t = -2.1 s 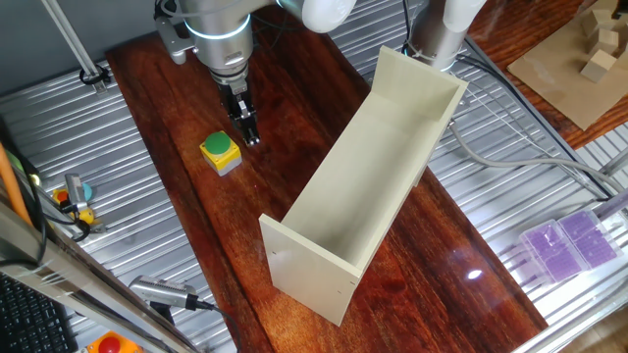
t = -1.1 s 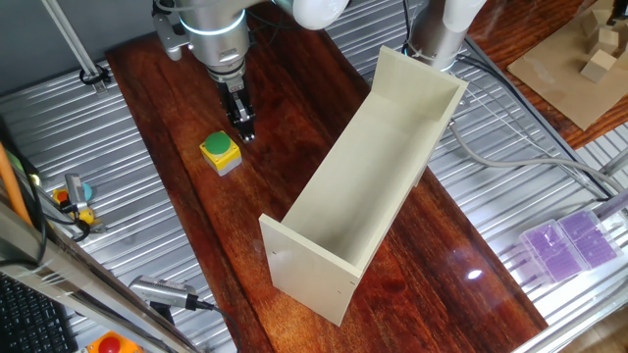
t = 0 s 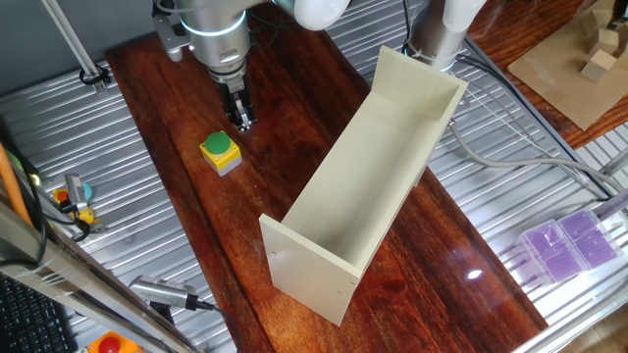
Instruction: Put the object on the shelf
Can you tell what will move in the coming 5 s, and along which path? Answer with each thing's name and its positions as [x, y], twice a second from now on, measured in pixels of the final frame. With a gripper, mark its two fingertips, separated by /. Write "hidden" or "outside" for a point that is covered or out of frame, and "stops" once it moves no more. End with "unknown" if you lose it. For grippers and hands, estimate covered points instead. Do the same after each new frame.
gripper: [242, 130]/[242, 130] [242, 130]/[242, 130] [242, 130]/[242, 130] [242, 130]/[242, 130] [243, 130]/[243, 130] [242, 130]/[242, 130] [242, 130]/[242, 130] [242, 130]/[242, 130] [233, 127]/[233, 127] [216, 120]/[216, 120] [215, 119]/[215, 119]

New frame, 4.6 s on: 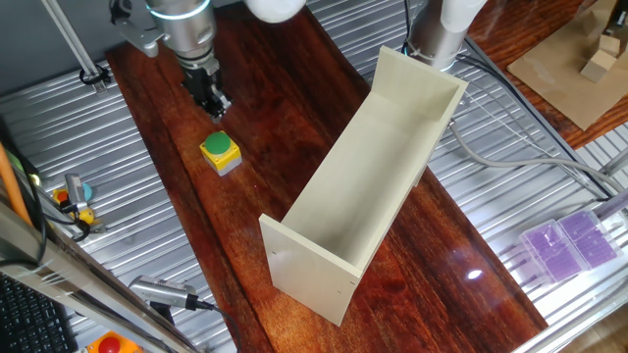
gripper: [215, 119]/[215, 119] [215, 119]/[215, 119] [214, 119]/[214, 119] [209, 124]/[208, 123] [210, 135]/[200, 126] [214, 139]/[195, 120] [215, 153]/[194, 126] [215, 153]/[194, 126] [223, 152]/[201, 125] [223, 157]/[202, 131] [227, 161]/[207, 135]

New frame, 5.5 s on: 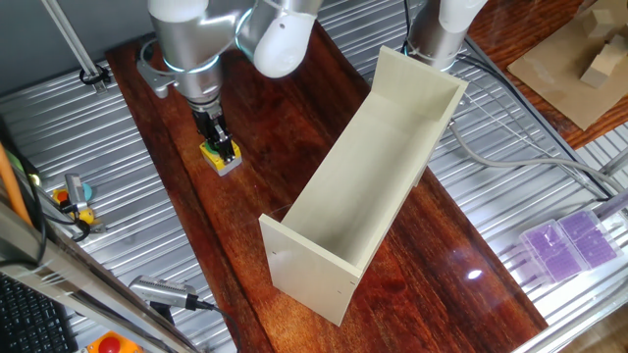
yellow box with green push button: [221, 154] [221, 151] [221, 142] [218, 132] [215, 123] [215, 122] [215, 122] [223, 117] [233, 107] [237, 101] [237, 99]
gripper: [226, 161]/[210, 141] [224, 159]/[209, 140] [227, 148]/[210, 129] [225, 136]/[207, 117] [222, 128]/[202, 111] [225, 126]/[201, 111] [224, 126]/[201, 112] [233, 123]/[210, 110] [244, 108]/[219, 93] stops

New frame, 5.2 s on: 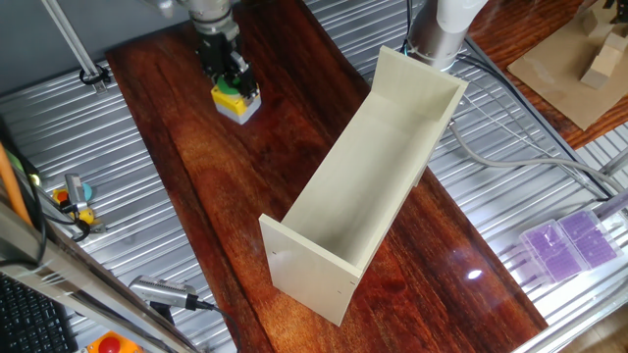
yellow box with green push button: [237, 98] [251, 82] [253, 78] [258, 91] [263, 101] [270, 107] [291, 128] [292, 132] [302, 138] [318, 142] [326, 148]
gripper: [248, 98]/[222, 82] [265, 81]/[236, 63] [265, 81]/[235, 64] [273, 99]/[243, 81] [278, 110]/[249, 88] [289, 112]/[257, 95] [305, 134]/[274, 114] [305, 137]/[276, 115] [325, 144]/[293, 124] [335, 149]/[305, 128] [341, 155]/[311, 134]

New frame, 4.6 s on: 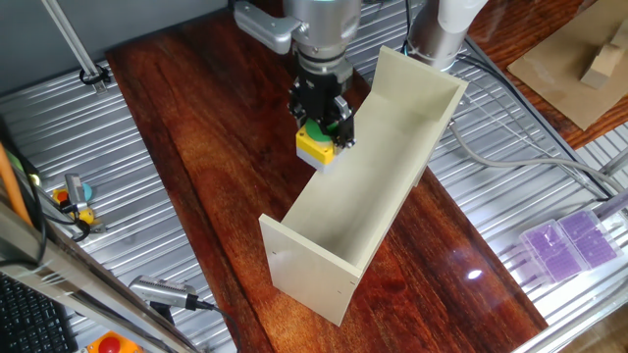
yellow box with green push button: [322, 143] [327, 149] [333, 154] [338, 159] [340, 161] stops
gripper: [335, 149]/[305, 128] [341, 155]/[311, 134] [345, 161]/[316, 138] [352, 165]/[323, 142] [354, 168]/[324, 146] stops

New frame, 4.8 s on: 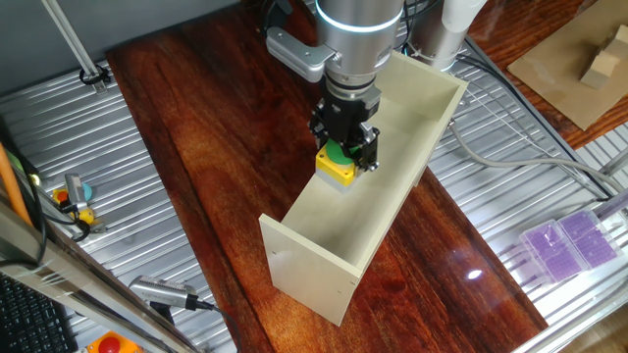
gripper: [356, 170]/[323, 146] [360, 166]/[326, 141] [361, 157]/[326, 133] [336, 133]/[302, 113] [318, 124]/[302, 116] [299, 119]/[299, 119] [275, 114]/[275, 114] [268, 115]/[268, 115] [239, 112]/[239, 112] [239, 111]/[239, 111] [229, 118]/[229, 118]

